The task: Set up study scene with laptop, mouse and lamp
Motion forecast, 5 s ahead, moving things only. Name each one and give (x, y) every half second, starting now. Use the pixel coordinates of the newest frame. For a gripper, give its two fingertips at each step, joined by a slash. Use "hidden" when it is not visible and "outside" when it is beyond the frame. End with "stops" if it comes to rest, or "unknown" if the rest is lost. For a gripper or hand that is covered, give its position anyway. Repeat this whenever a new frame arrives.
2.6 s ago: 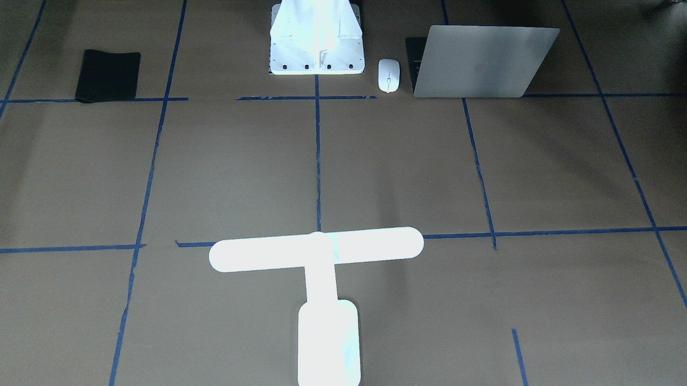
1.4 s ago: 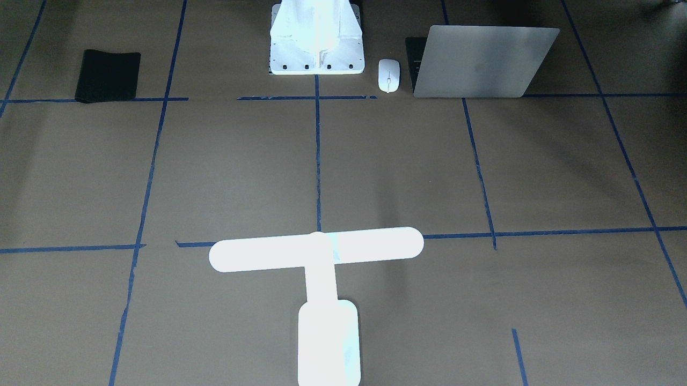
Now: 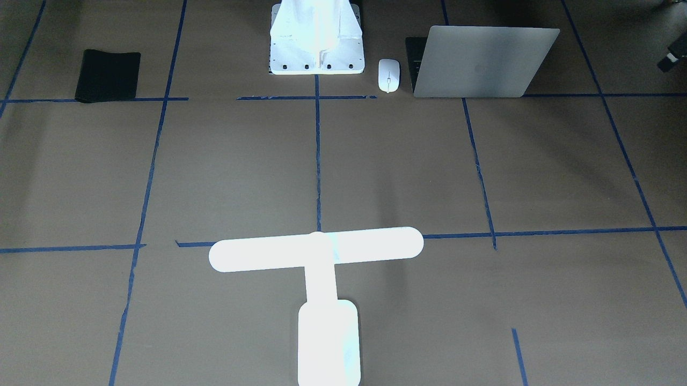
silver laptop: (478, 61) (478, 61) (478, 61) (478, 61) (478, 61) (478, 61) (478, 61) (478, 61) (485, 62) (494, 62) (499, 70)
robot's left gripper: outside/(662, 66) (612, 18)/(589, 39) (555, 6)/(540, 33) outside/(503, 29) (500, 6)/(496, 36) (496, 8)/(494, 38) (491, 10)/(489, 41) (485, 13)/(483, 42) (484, 23)/(484, 39) (501, 37)/(502, 39) (517, 45)/(518, 46)

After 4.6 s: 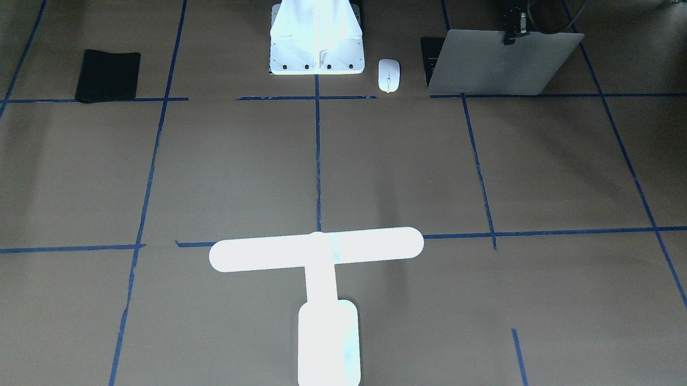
silver laptop: (496, 62) (500, 73) (494, 88) (465, 115) (436, 141) (406, 166) (370, 186) (360, 192) (354, 196) stops
robot's left gripper: (507, 39)/(508, 41) (517, 47)/(518, 48) (513, 64)/(513, 66) (499, 103)/(499, 105) (458, 128)/(458, 129) (401, 145)/(401, 146) (367, 174)/(368, 176) (358, 190)/(359, 192) (352, 196)/(352, 200) (356, 181)/(355, 207) (373, 144)/(367, 179)

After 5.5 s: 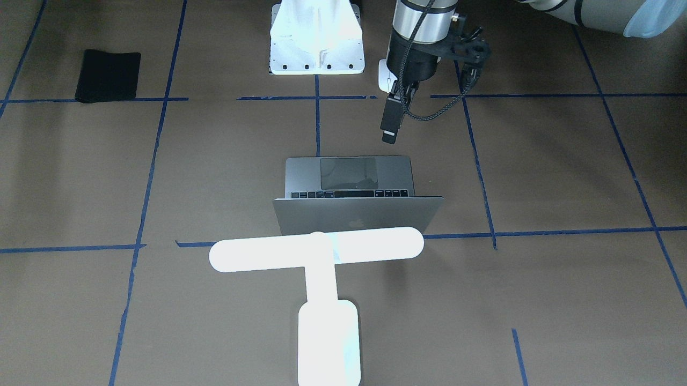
black mouse pad: (108, 76) (108, 76) (108, 76) (108, 76) (108, 76) (108, 76) (108, 76) (108, 76) (110, 76) (115, 77) (138, 89)
robot's left gripper: (398, 112)/(385, 142) (421, 99)/(401, 125) (430, 88)/(406, 110) (420, 79)/(393, 99) (418, 71)/(389, 89) stops
robot's right gripper: outside outside (34, 106)/outside (78, 95)/(43, 94) (98, 85)/(63, 83) (102, 82)/(67, 81) (98, 81)/(65, 80) (99, 82)/(73, 81) (91, 82)/(81, 82) (91, 81)/(90, 81) (117, 88)/(116, 88)

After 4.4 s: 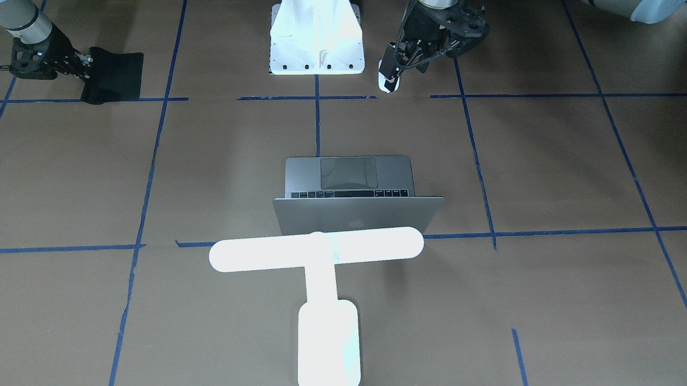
black mouse pad: (113, 76) (135, 88) (158, 100) (181, 116) (204, 143) (212, 162) (219, 179) (225, 194) stops
robot's left gripper: (417, 71)/(388, 88) (416, 70)/(387, 87) (416, 70)/(387, 87) (416, 70)/(386, 87) (415, 70)/(386, 87) (415, 68)/(385, 85) (415, 68)/(385, 84) (415, 69)/(386, 85) (413, 64)/(381, 78) (406, 55)/(374, 62) (406, 54)/(375, 59)
robot's right gripper: (89, 81)/(89, 81) (113, 87)/(113, 87) (140, 99)/(139, 99) (158, 116)/(158, 116) (181, 141)/(180, 141) (195, 173)/(195, 173) (200, 191)/(200, 191) (205, 196)/(193, 196) (195, 197)/(161, 195) (166, 189)/(130, 184) (155, 174)/(116, 167)

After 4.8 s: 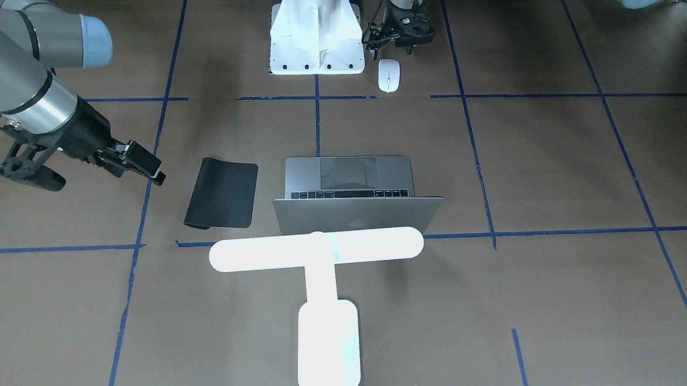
white computer mouse: (389, 75) (389, 75) (389, 75) (389, 75) (389, 75) (389, 74) (389, 73) (372, 82) (335, 103) (279, 135) (240, 160)
robot's left gripper: (405, 52)/(373, 57) (403, 60)/(372, 65) (401, 65)/(370, 68) (402, 69)/(371, 70) (404, 72)/(373, 72) (398, 72)/(374, 73) (394, 71)/(374, 71) (393, 75)/(372, 75) (348, 99)/(325, 100) (295, 129)/(270, 129) (252, 160)/(225, 160)
robot's right gripper: (161, 181)/(123, 173) (149, 170)/(109, 162) (146, 169)/(106, 161) (144, 169)/(104, 162) (145, 169)/(105, 162) (146, 170)/(105, 163) (146, 170)/(105, 163) (138, 167)/(96, 161) (91, 155)/(46, 155) (39, 141)/outside (30, 134)/outside

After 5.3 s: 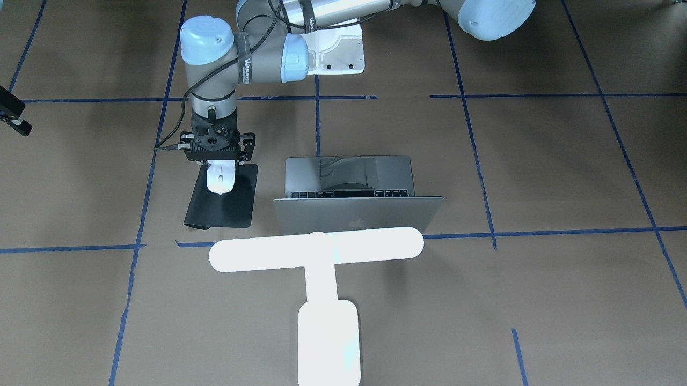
white computer mouse: (220, 174) (221, 183) (221, 188) stops
robot's left gripper: (235, 170)/(208, 170) (234, 180)/(208, 180) (240, 179)/(201, 179) (252, 182)/(211, 183) (307, 153)/(268, 154) (391, 119)/(352, 115) (496, 108)/(455, 104) (626, 114)/(584, 112) outside/(677, 125) outside outside
robot's right gripper: (27, 132)/outside (27, 130)/outside (28, 130)/outside (33, 135)/outside (38, 141)/outside outside outside outside outside outside outside

